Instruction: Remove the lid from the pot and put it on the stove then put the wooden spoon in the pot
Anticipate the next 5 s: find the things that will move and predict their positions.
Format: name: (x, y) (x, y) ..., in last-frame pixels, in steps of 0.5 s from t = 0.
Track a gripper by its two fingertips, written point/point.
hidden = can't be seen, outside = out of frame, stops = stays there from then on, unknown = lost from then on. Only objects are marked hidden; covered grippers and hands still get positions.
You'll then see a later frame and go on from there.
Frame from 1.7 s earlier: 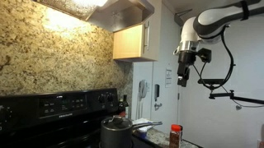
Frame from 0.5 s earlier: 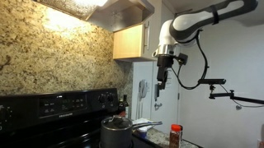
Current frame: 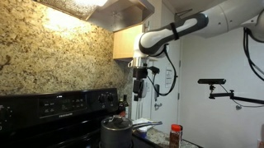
glass pot lid: (117, 123) (117, 123) (117, 123) (117, 123) (117, 122) (116, 122) (116, 122) (114, 120) (109, 119) (105, 125) (104, 130)
gripper: (140, 98)/(137, 101) (134, 102)/(130, 106) (131, 105)/(128, 109) (123, 112)/(120, 116) (117, 115)/(116, 118) (115, 117)/(114, 119) (115, 117)/(115, 118) (114, 116)/(113, 117) (109, 112)/(109, 113) (104, 119)/(105, 120) (104, 123)/(104, 124)

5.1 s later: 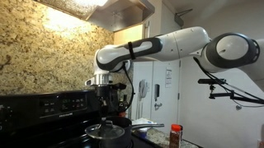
glass pot lid: (104, 131) (101, 146) hidden hidden hidden hidden hidden hidden hidden hidden hidden
gripper: (103, 125)/(104, 126) (93, 146)/outside outside outside outside (83, 138)/(93, 145) (79, 140)/outside (91, 134)/(95, 145) (97, 135)/(102, 146) (99, 138)/outside (112, 146)/outside

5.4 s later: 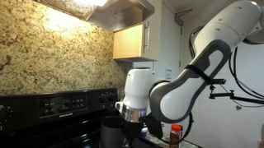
gripper: outside outside outside outside outside outside outside outside outside outside (133, 136)/(128, 141)

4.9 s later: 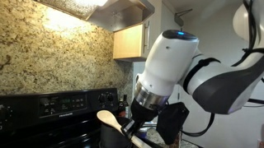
wooden spoon: (123, 130) (121, 137) (122, 144) (124, 124) (127, 104) (126, 104) (124, 105) (122, 107) (120, 114) (116, 114) (115, 112)
gripper: (132, 134)/(127, 138) (135, 144)/outside outside (137, 140)/(131, 142) (128, 104)/(123, 103) (127, 108)/(122, 107) (126, 108)/(121, 106) (125, 111)/(120, 109) (123, 117)/(118, 115) (119, 117)/(114, 115) (116, 116)/(111, 114)

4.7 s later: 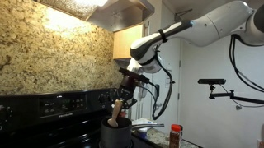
wooden spoon: (115, 114) (114, 112) (114, 110) (121, 112) (116, 122) (111, 126) stops
gripper: (118, 117)/(113, 115) (116, 116)/(111, 114) (116, 112)/(112, 109) (123, 114)/(119, 112) (127, 123)/(119, 119) (130, 116)/(115, 109) (149, 113)/(132, 109) (179, 110)/(163, 107) (196, 108)/(181, 104) (193, 109)/(183, 111) (189, 110)/(188, 116)

